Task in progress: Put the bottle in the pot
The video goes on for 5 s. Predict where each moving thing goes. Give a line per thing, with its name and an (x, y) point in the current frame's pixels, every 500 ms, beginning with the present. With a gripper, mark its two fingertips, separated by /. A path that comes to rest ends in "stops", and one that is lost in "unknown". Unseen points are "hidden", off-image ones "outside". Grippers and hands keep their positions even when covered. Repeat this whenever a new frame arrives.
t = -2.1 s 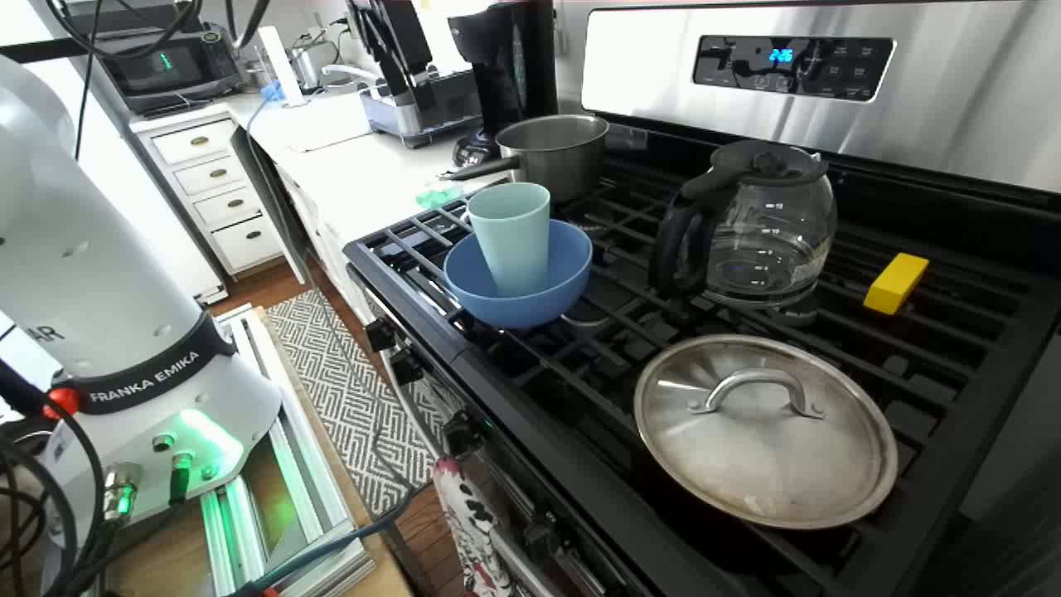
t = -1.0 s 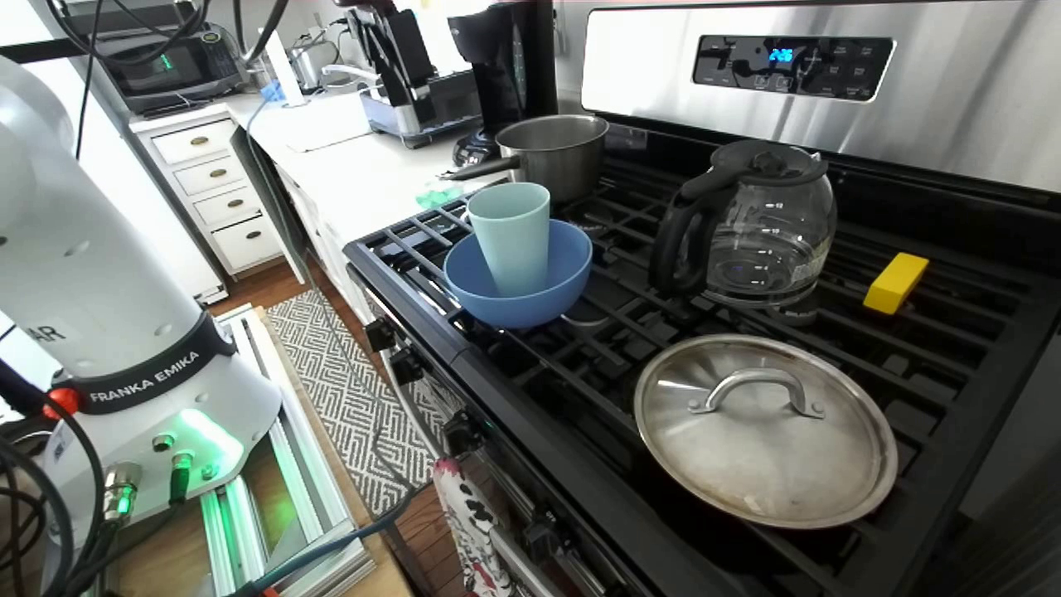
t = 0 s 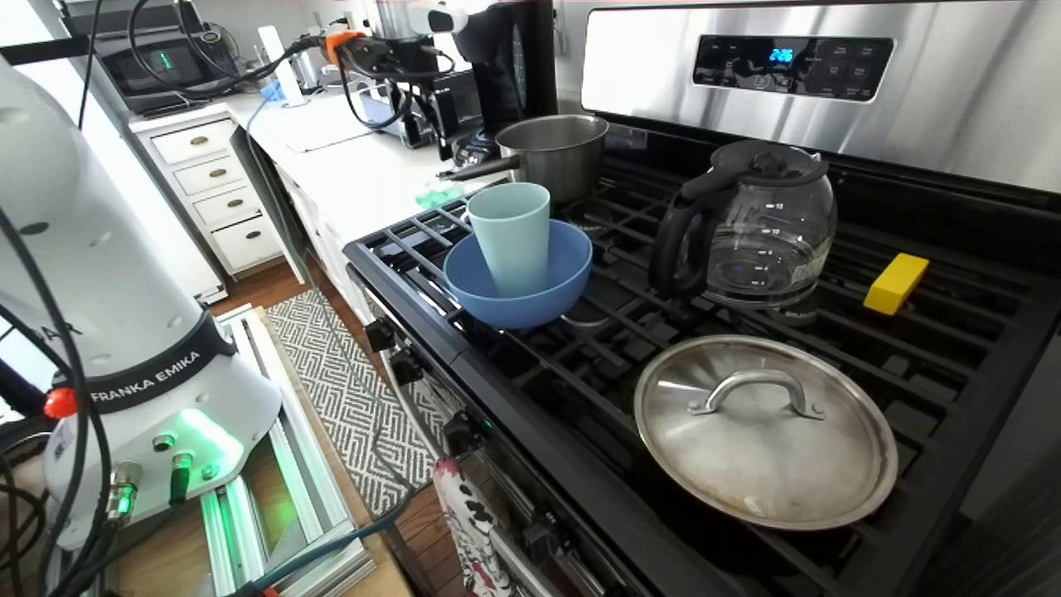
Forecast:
clear pump bottle with green liquid: (444, 192) (444, 192) (444, 192) (444, 192) (444, 192) (444, 192) (444, 192) (442, 190) (435, 180) (425, 144) (436, 99)
gripper: (447, 159)/(417, 145) (446, 161)/(415, 148) (451, 157)/(413, 152) (469, 172)/(429, 168) (474, 162)/(435, 163) (470, 168)/(433, 167) (460, 175)/(439, 174) (460, 175)/(448, 175) (443, 159)/(431, 159) (442, 122)/(430, 121) (453, 55)/(440, 54)

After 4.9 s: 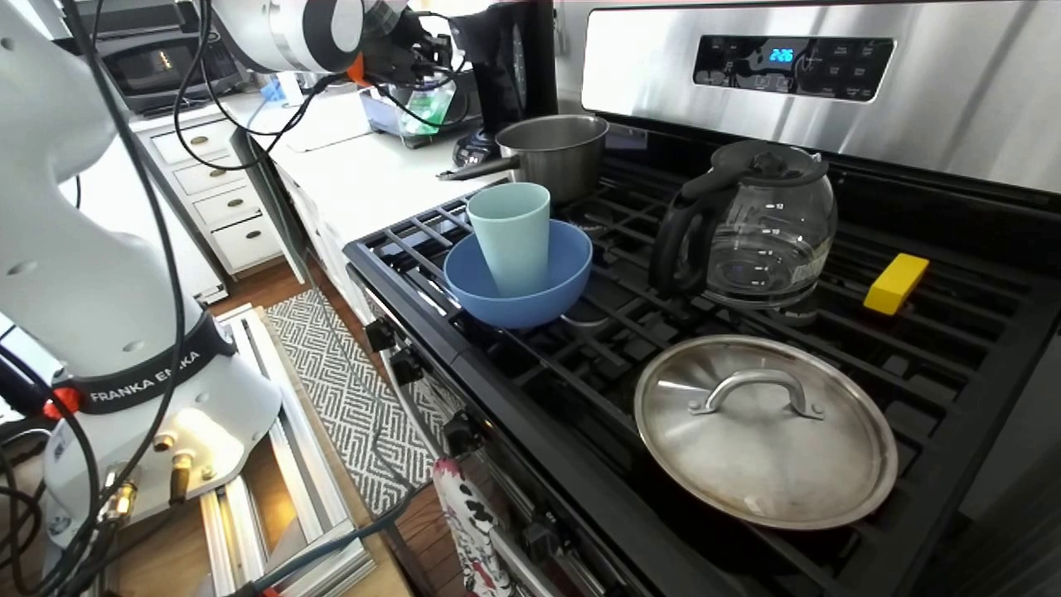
clear pump bottle with green liquid: (429, 106) (454, 80) (479, 55) (486, 54) (490, 57) (494, 60) (495, 98) (497, 111) (511, 80) (541, 81) (558, 123)
gripper: (448, 72)/(435, 71) (455, 45)/(442, 45) (499, 14)/(486, 14) outside outside outside/(510, 6) (513, 55)/(504, 63) (521, 94)/(512, 100) (517, 43)/(509, 49) (572, 32)/(565, 38) (568, 79)/(559, 83)

